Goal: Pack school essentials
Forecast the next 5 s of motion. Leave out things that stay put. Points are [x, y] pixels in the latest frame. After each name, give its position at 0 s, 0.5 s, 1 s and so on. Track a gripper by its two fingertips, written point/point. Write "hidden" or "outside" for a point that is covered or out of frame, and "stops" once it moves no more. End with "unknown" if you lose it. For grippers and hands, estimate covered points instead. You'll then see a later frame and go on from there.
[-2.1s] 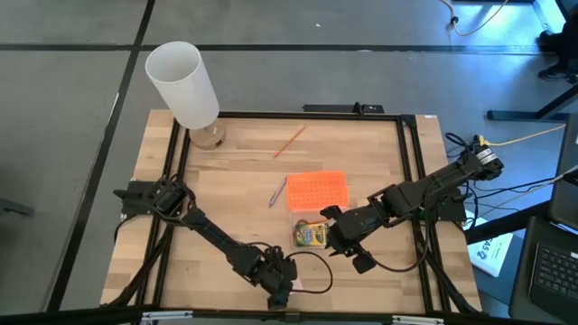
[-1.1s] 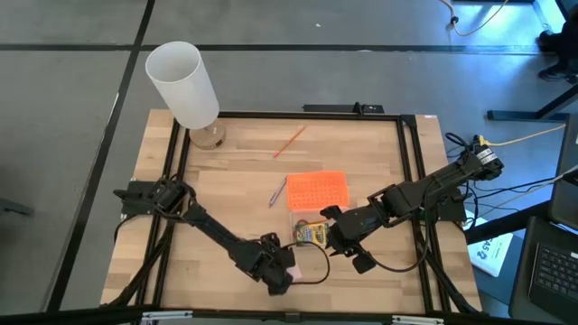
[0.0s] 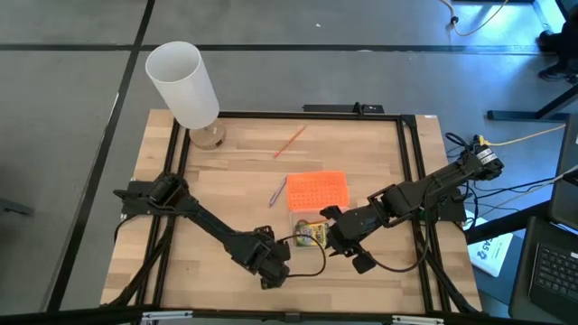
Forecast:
robot's right gripper: [330, 256]/[327, 250] [327, 257]/[324, 250] [319, 227]/[318, 220] stops

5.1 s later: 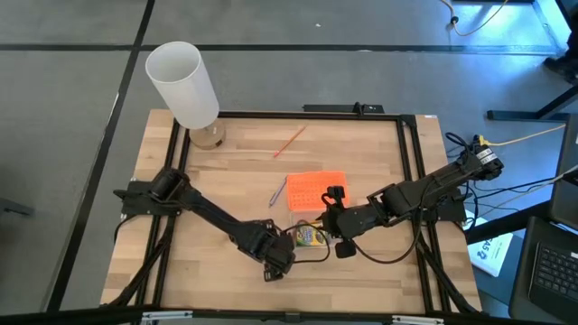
pink sticky note pad: hidden hidden [306, 235] [318, 232] [333, 226] [335, 223] [336, 230] stops
robot's left gripper: [276, 244]/[279, 261] [277, 245]/[280, 262] [290, 232]/[293, 250] [325, 223]/[325, 241] [334, 217]/[334, 235] [339, 211]/[340, 229] [339, 224]/[339, 241] [338, 223]/[338, 240] [336, 224]/[337, 241] [336, 221]/[337, 242] [335, 218]/[337, 242]
robot's right gripper: [318, 228]/[317, 221] [318, 228]/[317, 221] [330, 235]/[329, 228] [356, 230]/[355, 223] [366, 216]/[367, 208] [372, 216]/[372, 209] stops

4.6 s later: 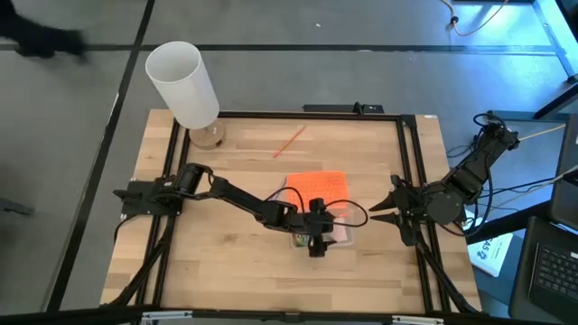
robot's left gripper: [336, 220]/[337, 242] [336, 218]/[337, 242] [310, 203]/[317, 226] [274, 199]/[284, 220] [267, 192]/[279, 210] [267, 191]/[279, 209] [268, 192]/[279, 207] [269, 195]/[278, 209] [271, 199]/[276, 206] [272, 201]/[274, 204] [267, 207]/[268, 209]

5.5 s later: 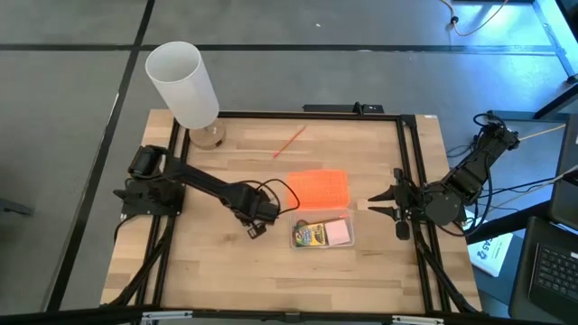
robot's left gripper: [247, 214]/[248, 216] [265, 219]/[266, 221] [291, 215]/[291, 216] [294, 218]/[294, 218] [286, 187]/[286, 187] [277, 160]/[278, 161] [273, 149]/[276, 155] [274, 148]/[278, 153] [276, 150]/[279, 155] stops

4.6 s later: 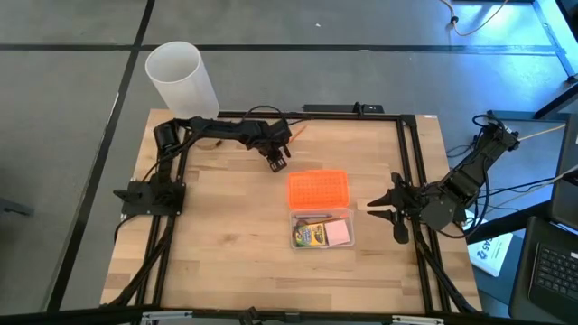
orange pencil: [290, 142] [294, 143] [293, 141] [293, 142] [298, 161] [309, 197] [313, 208] [315, 216] [311, 217] [311, 220] [316, 222]
robot's left gripper: [274, 151]/[277, 157] [275, 153]/[277, 157] [273, 155]/[274, 156] [277, 150]/[278, 150] [285, 176]/[285, 177] [298, 210]/[298, 211] [296, 215]/[296, 216] [297, 218]/[297, 220] [296, 219]/[296, 225] [296, 224]/[295, 230] [299, 232]/[297, 238]
robot's right gripper: [368, 212]/[368, 206] [368, 212]/[368, 206] [368, 212]/[368, 206] [368, 213]/[368, 206] [368, 213]/[368, 206] [368, 213]/[368, 206] [368, 215]/[368, 208] [368, 215]/[368, 208] [368, 215]/[368, 208] [367, 215]/[367, 208] [352, 191]/[354, 185]

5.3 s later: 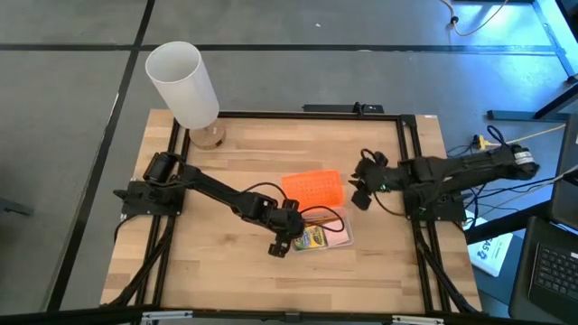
clear pencil box with orange lid: [317, 209] [317, 209] [317, 207] [316, 206] [316, 208] [315, 208] [316, 214] [314, 223] stops
yellow crayon box: [309, 237] [309, 236] [307, 233] [306, 231] [305, 229] [302, 227] [302, 227] hidden hidden hidden hidden
robot's left gripper: [298, 233]/[297, 238] [298, 231]/[297, 236] [297, 227]/[295, 232] [296, 223]/[295, 228] [297, 219]/[296, 224] [298, 216]/[297, 221] [295, 214]/[294, 220] [286, 216]/[285, 222] [292, 220]/[291, 226] [291, 223]/[291, 227] [286, 211]/[286, 211]
robot's right gripper: [349, 182]/[352, 177] [348, 171]/[352, 168] [342, 172]/[346, 169] [335, 174]/[338, 171] [336, 179]/[338, 176] [337, 177]/[338, 174] [337, 190]/[337, 186] [333, 212]/[332, 207] [329, 225]/[329, 219] [328, 224]/[328, 219] [330, 207]/[330, 207]

